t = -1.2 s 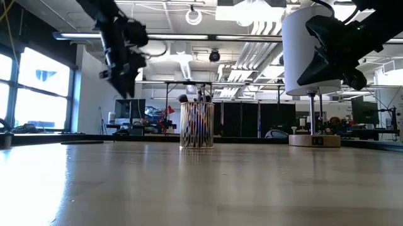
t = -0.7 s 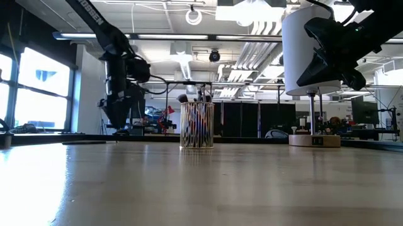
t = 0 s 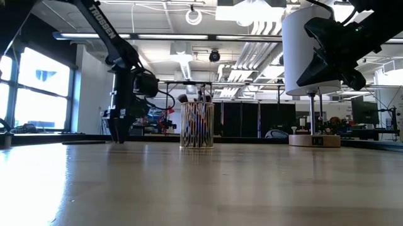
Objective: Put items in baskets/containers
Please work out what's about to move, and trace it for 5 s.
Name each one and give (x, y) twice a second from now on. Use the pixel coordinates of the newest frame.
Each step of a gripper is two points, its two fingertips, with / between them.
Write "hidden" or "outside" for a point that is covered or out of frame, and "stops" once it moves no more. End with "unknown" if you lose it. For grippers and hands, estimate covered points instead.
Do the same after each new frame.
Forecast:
thin black makeup brush: (90, 143) (95, 142) (99, 142) (119, 119) (179, 65) (197, 71) (198, 94) (198, 117) stops
robot's left gripper: (115, 144)/(120, 145) (111, 145)/(113, 145) (112, 146)/(112, 146) (136, 118)/(136, 118) (186, 50)/(186, 50) (198, 45)/(198, 45) (201, 76)/(201, 76) (206, 74)/(209, 69) (217, 35)/(219, 29) (220, 6)/(220, 6) (206, 5)/(206, 5)
robot's right gripper: (298, 84)/(298, 84) (298, 84)/(298, 84) (298, 84)/(298, 84) (298, 84)/(298, 84) (300, 86)/(300, 86) (301, 86)/(301, 86) (296, 81)/(296, 81) (295, 81)/(295, 81) (302, 85)/(302, 85) (317, 89)/(317, 89) (319, 54)/(319, 54)

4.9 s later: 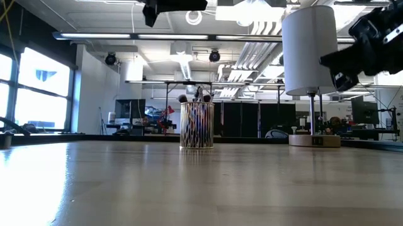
robot's left gripper: (209, 5)/(209, 5) (173, 19)/(173, 19) (121, 42)/(121, 42) (97, 42)/(97, 42) (98, 56)/(98, 56) stops
robot's right gripper: (321, 64)/(321, 64) (315, 59)/(315, 59) stops

